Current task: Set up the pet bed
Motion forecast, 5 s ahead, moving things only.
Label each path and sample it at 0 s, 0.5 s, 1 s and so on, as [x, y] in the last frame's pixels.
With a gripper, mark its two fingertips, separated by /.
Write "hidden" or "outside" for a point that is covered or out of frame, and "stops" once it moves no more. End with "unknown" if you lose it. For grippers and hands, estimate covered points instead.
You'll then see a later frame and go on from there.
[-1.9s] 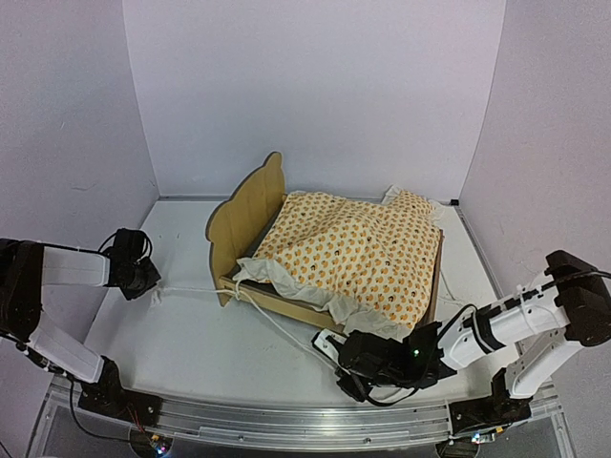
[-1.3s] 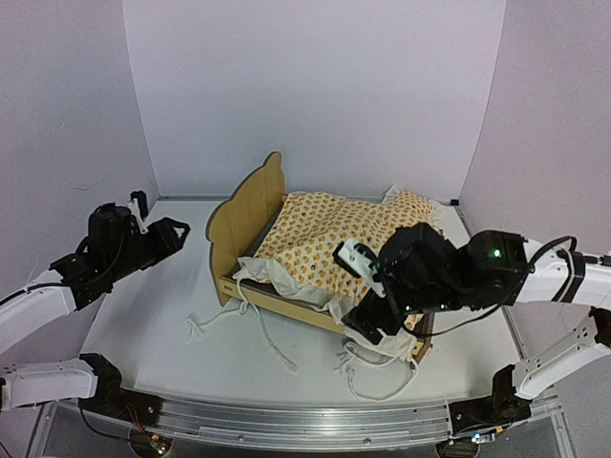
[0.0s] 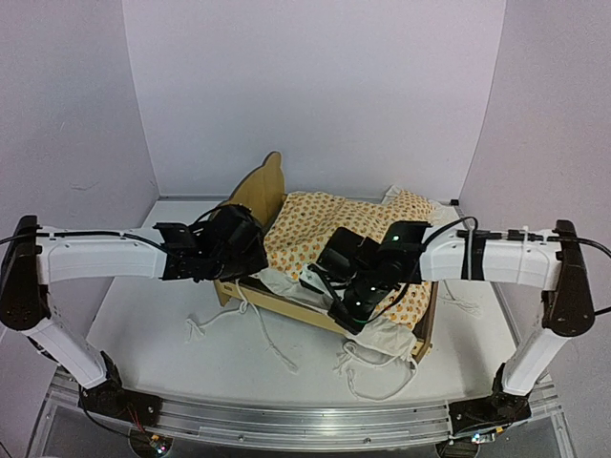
wooden pet bed frame: [323, 260] [323, 260] [323, 260] [323, 260] [306, 258] [263, 251] [261, 252] [259, 257] [256, 263] [262, 268] [263, 268]
duck-print mattress with white ruffle and ties: [347, 261] [335, 267] [332, 270] [331, 270] [313, 267] [267, 259] [265, 260] [263, 264] [255, 273] [264, 279] [264, 279]
robot's left gripper: [257, 258]/[258, 258] [236, 294]/[237, 294] [193, 307]/[218, 301] [204, 254]/[234, 247] [194, 248]/[226, 243] [172, 246]/[207, 239] [147, 268]/[174, 247] [177, 282]/[202, 263] [199, 254]/[221, 243] [129, 225]/[161, 211] [150, 218]/[176, 204]
robot's right gripper: [340, 320]/[340, 319] [342, 346]/[342, 346] [360, 356]/[384, 327] [425, 294]/[460, 297] [371, 344]/[404, 342] [298, 340]/[330, 323] [364, 241]/[392, 255] [349, 258]/[368, 274] [295, 343]/[324, 350] [360, 298]/[393, 288] [359, 208]/[387, 207]

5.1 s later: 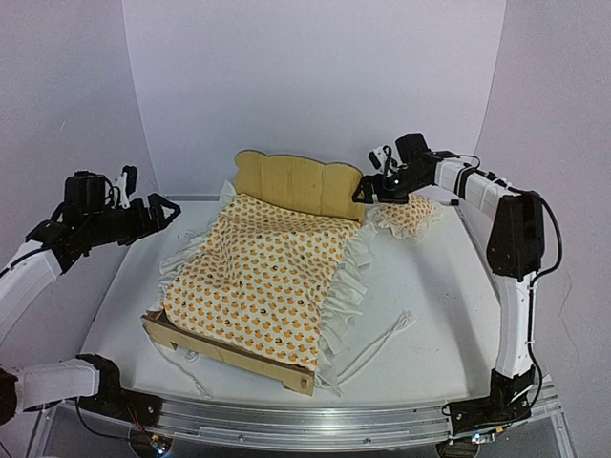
duck-print mattress with white ruffle and ties: [264, 279] [264, 278] [261, 277] [255, 274] [249, 276] [243, 278] [243, 278] [242, 277] [239, 277] stops
robot's left gripper: [153, 224]/[179, 210] [170, 268]/[180, 257] [177, 261]/[179, 259] [165, 244]/[181, 232] [160, 188]/[190, 177] [269, 230]/[295, 250] [354, 290]/[371, 332] [347, 288]/[353, 303] [340, 251]/[341, 252] [324, 275]/[325, 276] [320, 263]/[321, 264]
robot's right gripper: [353, 199]/[379, 200] [340, 195]/[355, 196] [341, 193]/[342, 192] [358, 207]/[360, 205] [364, 233]/[368, 232] [365, 268]/[399, 257] [424, 315]/[458, 305] [418, 331]/[450, 322] [389, 322]/[409, 315] [353, 294]/[359, 289] [334, 285]/[335, 284]

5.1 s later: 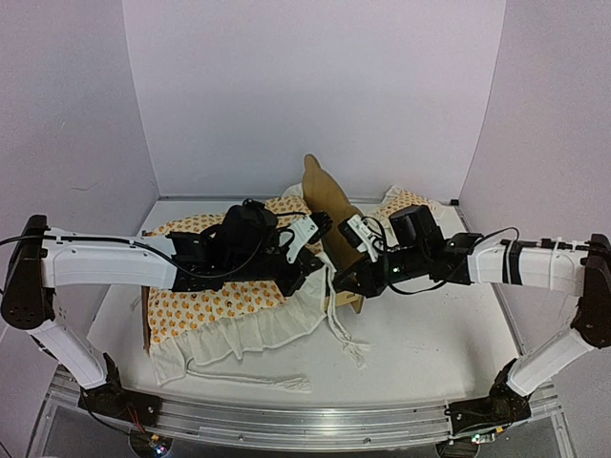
robot's left gripper: [321, 264]/[322, 265] [314, 259]/[314, 260] [300, 249]/[301, 250] [295, 247]/[295, 248] [294, 246]/[295, 247] [289, 240]/[290, 241] [296, 252]/[297, 253] [302, 252]/[303, 253] [302, 252]/[302, 253] [300, 249]/[301, 250] [293, 237]/[293, 238]
robot's right gripper: [334, 285]/[335, 284] [322, 286]/[326, 283] [333, 301]/[345, 297] [327, 312]/[339, 299] [311, 300]/[319, 293] [322, 301]/[322, 300] [361, 301]/[362, 301] [357, 321]/[371, 313] [347, 323]/[361, 311] [316, 300]/[328, 292] [316, 299]/[331, 290]

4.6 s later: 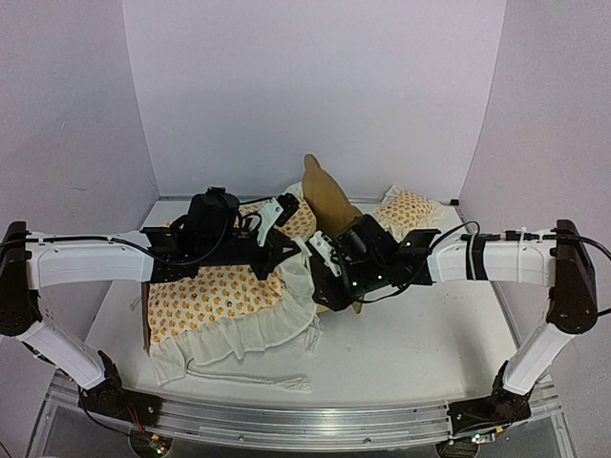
robot's left gripper: [300, 247]/[300, 248] [291, 235]/[291, 236] [285, 230]/[286, 231] [284, 229]/[285, 230] [281, 230]/[282, 231] stops
robot's right gripper: [315, 299]/[326, 291] [319, 300]/[334, 290] [309, 310]/[320, 299] [305, 301]/[306, 300] [338, 280]/[339, 279] [340, 290]/[348, 282] [313, 315]/[324, 303] [309, 311]/[317, 299] [305, 297]/[313, 284] [302, 298]/[306, 290] [321, 284]/[321, 284]

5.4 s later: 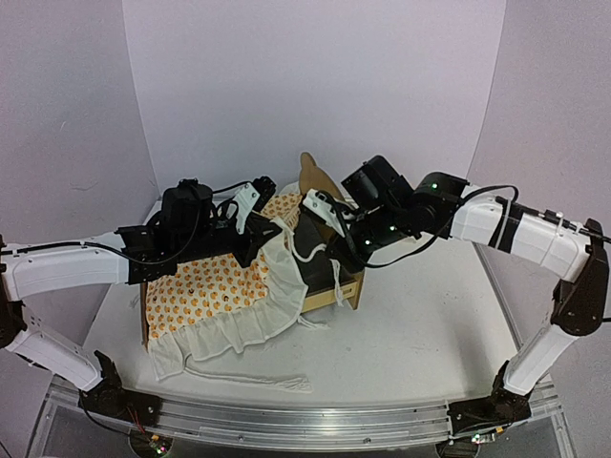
robot's left gripper: [280, 227]/[280, 228] [280, 228]/[281, 229] [281, 229]/[282, 230] [282, 232]/[283, 233] [272, 244]/[273, 244] [269, 251]/[269, 252] [271, 248]/[272, 249] [266, 249]/[267, 250] [266, 249]/[267, 250] [273, 256]/[273, 257] [283, 252]/[283, 253]
robot's right gripper: [328, 253]/[329, 253] [313, 247]/[313, 247] [320, 267]/[320, 267] [312, 266]/[312, 266] [315, 287]/[317, 285] [323, 304]/[324, 274] [330, 310]/[317, 279] [330, 314]/[321, 288] [330, 321]/[322, 301] [333, 334]/[323, 309] [343, 298]/[349, 263]

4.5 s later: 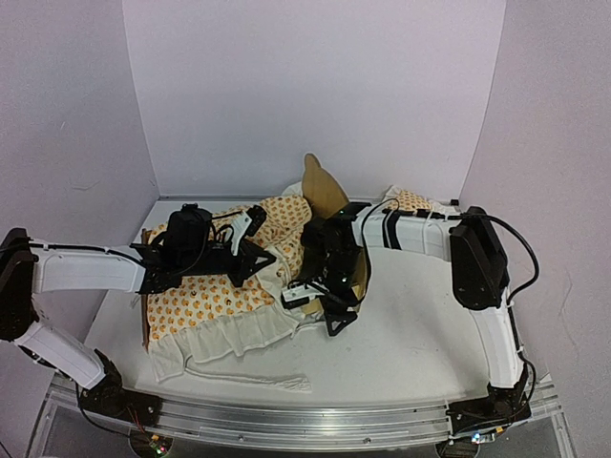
duck-print mattress with white ruffle and ties: [227, 277] [228, 275] [229, 274] [229, 273] [229, 272] [233, 272] [241, 274] stops
robot's left gripper: [273, 257]/[274, 257] [283, 252]/[284, 253] [289, 244]/[289, 245] [289, 242]/[290, 243] [290, 242]/[291, 243] [314, 247]/[315, 248] [298, 237]/[315, 253] [324, 316]/[338, 339] [312, 317]/[329, 340] [297, 313]/[315, 335] [298, 321]/[313, 342]
robot's right gripper: [332, 335]/[323, 309] [346, 298]/[354, 262] [353, 339]/[380, 317] [329, 314]/[348, 304] [339, 303]/[339, 303] [369, 340]/[369, 340] [395, 353]/[396, 353] [381, 339]/[381, 338] [371, 351]/[397, 327] [343, 335]/[365, 318] [361, 338]/[362, 338]

